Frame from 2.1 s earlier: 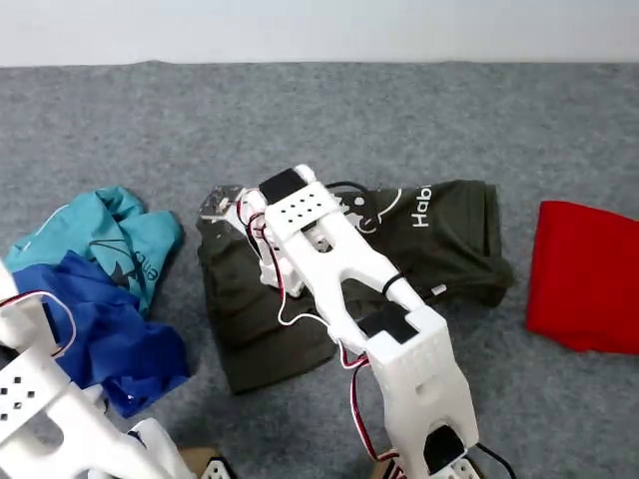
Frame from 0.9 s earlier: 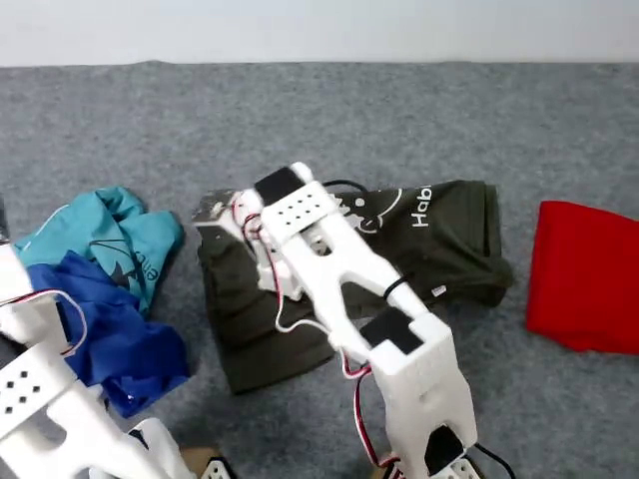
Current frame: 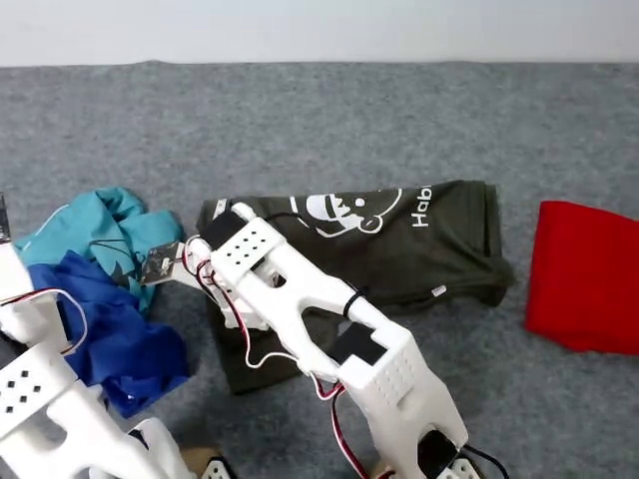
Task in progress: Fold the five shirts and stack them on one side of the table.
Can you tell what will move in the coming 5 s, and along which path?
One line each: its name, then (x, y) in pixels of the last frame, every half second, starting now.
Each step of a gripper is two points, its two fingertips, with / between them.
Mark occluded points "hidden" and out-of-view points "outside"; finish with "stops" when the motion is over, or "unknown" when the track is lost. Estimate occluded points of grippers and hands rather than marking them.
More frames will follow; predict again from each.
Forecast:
left gripper: (53, 334)/(38, 339) (53, 334)/(38, 339) (53, 334)/(38, 339) (115, 272)/(97, 275) (233, 216)/(207, 212) (247, 218)/(222, 213) (229, 211)/(222, 210) (237, 203)/(229, 201) (250, 249)/(241, 250) (259, 288)/(249, 291) (250, 295)/(240, 299)
right gripper: (263, 323)/(269, 317) (263, 323)/(269, 317) (326, 271)/(333, 267) (414, 245)/(426, 241) (426, 218)/(450, 210) (430, 207)/(454, 201) (459, 202)/(467, 200) (475, 192)/(483, 190) (461, 231)/(470, 229) (453, 264)/(463, 262) (465, 273)/(475, 272)

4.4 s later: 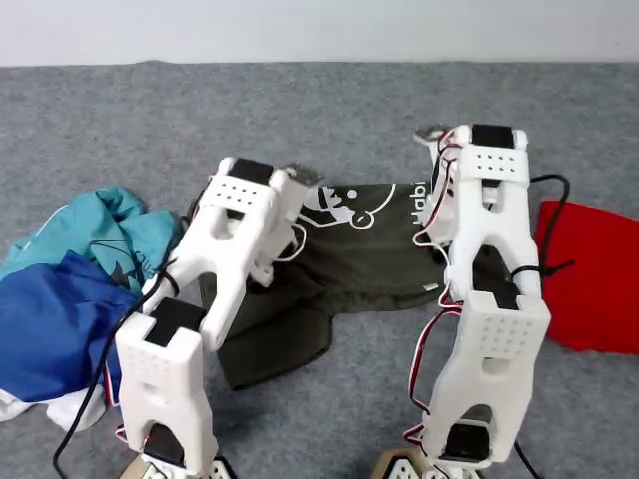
left gripper: (261, 286)/(251, 289) (252, 294)/(242, 298) (243, 301)/(233, 306) (242, 295)/(231, 298) (242, 286)/(230, 287) (243, 276)/(230, 275) (118, 270)/(103, 274) (60, 278)/(44, 285) (47, 297)/(32, 303) (33, 315)/(19, 322) (28, 322)/(14, 329)
right gripper: (450, 262)/(460, 260) (463, 272)/(473, 270) (475, 281)/(485, 280) (479, 264)/(488, 264) (480, 241)/(490, 240) (482, 219)/(491, 217) (419, 237)/(428, 234) (367, 260)/(375, 256) (320, 285)/(328, 280) (274, 310)/(281, 305) (260, 303)/(267, 297)

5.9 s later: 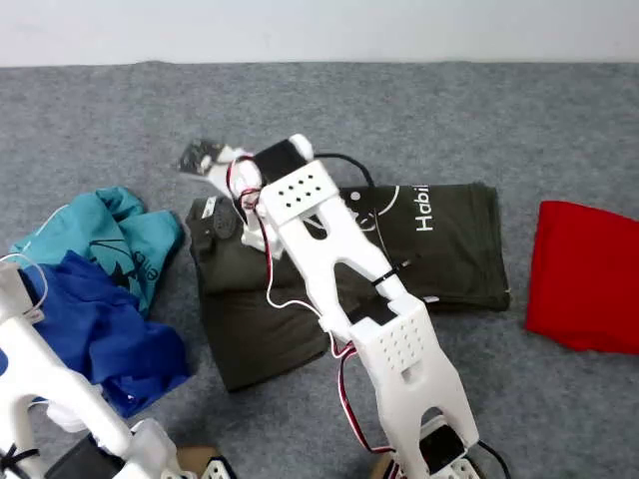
dark green printed T-shirt: (336, 267) (336, 267) (336, 267) (336, 267) (336, 267) (336, 267) (337, 270) (343, 263) (349, 256) stops
left gripper: (28, 322)/(14, 329) (28, 322)/(14, 329) (28, 322)/(14, 329) (28, 322)/(14, 329) (23, 327)/(10, 334) (14, 336)/(3, 342) stops
right gripper: (274, 251)/(281, 246) (291, 250)/(298, 245) (306, 253)/(314, 248) (316, 273)/(324, 268) (291, 318)/(302, 307) (243, 380)/(258, 358) (238, 386)/(246, 374) (244, 341)/(250, 335) (242, 274)/(249, 268) (260, 280)/(276, 265) (272, 265)/(283, 255)

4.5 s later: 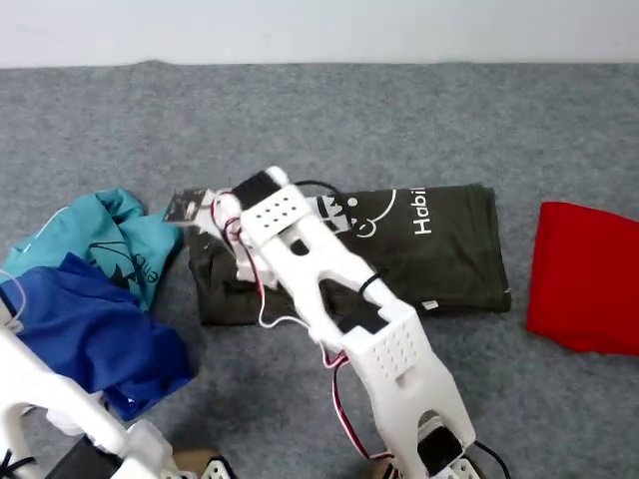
dark green printed T-shirt: (349, 256) (349, 256) (349, 256) (349, 256) (349, 255) (349, 255) (349, 255) (351, 255) (356, 255) (391, 255) (387, 254)
left gripper: (14, 337)/(3, 343) (15, 337)/(4, 343) (18, 334)/(5, 340) (21, 329)/(7, 335) (35, 303)/(20, 309) (84, 279)/(66, 283) (112, 275)/(93, 278) stops
right gripper: (260, 280)/(276, 265) (272, 265)/(283, 255) (293, 266)/(301, 260) (318, 279)/(326, 274) (354, 260)/(362, 256) (427, 255)/(442, 252) (466, 249)/(490, 245) (476, 236)/(492, 233) (491, 230)/(499, 229) (529, 217)/(537, 218) (479, 208)/(487, 207)

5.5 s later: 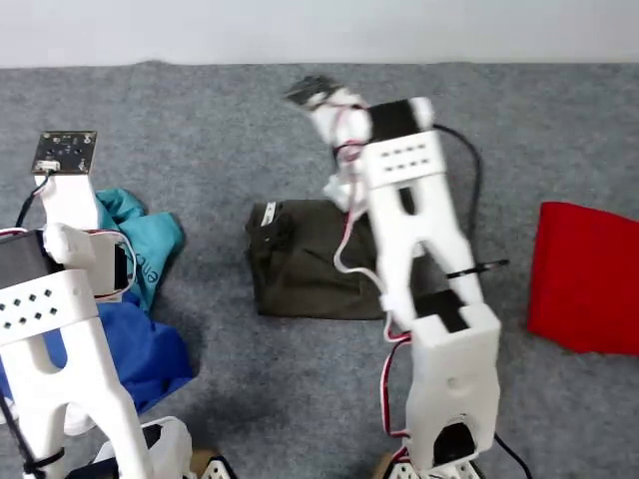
dark green printed T-shirt: (347, 254) (331, 256) (326, 256) (324, 257) (324, 257) (323, 259) stops
left gripper: (114, 276)/(95, 279) (114, 276)/(95, 279) (114, 276)/(95, 279) (114, 276)/(95, 279) (114, 276)/(95, 279) (114, 276)/(95, 279) (112, 278)/(93, 281) (46, 299)/(29, 305) (24, 310)/(9, 317) stops
right gripper: (360, 204)/(368, 200) (297, 226)/(304, 222) (272, 228)/(284, 219) (289, 230)/(305, 218) (342, 240)/(355, 233) (326, 254)/(337, 248) (316, 263)/(327, 257) (292, 296)/(301, 290) (283, 285)/(291, 279) (276, 249)/(284, 243) (254, 217)/(262, 211)

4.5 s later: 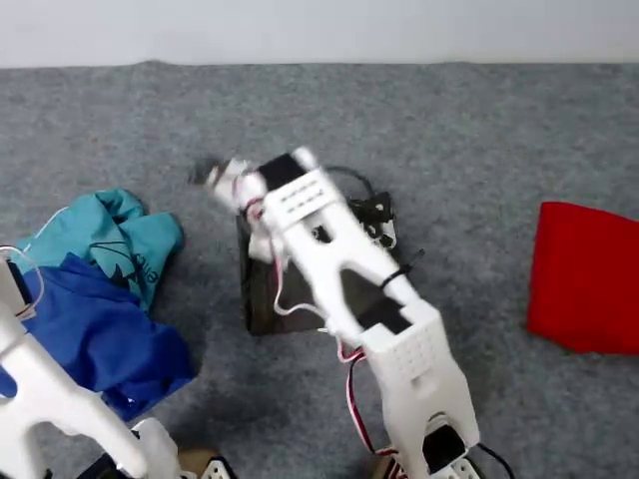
dark green printed T-shirt: (321, 262) (321, 262) (321, 262) (322, 262) (324, 262) (326, 262) (327, 262) (327, 262) (327, 263) (346, 259) (391, 241)
left gripper: (24, 310)/(9, 317) (24, 310)/(9, 317) (24, 310)/(9, 317) (26, 310)/(11, 317) (33, 309)/(18, 316) (41, 307)/(25, 314) (46, 307)/(30, 314) stops
right gripper: (276, 249)/(284, 243) (254, 217)/(262, 211) (279, 212)/(288, 206) (368, 214)/(381, 208) (369, 229)/(388, 222) (370, 244)/(394, 237) (371, 259)/(396, 251) (372, 272)/(391, 266) (374, 285)/(386, 281) (393, 282)/(401, 279) (450, 242)/(458, 238)

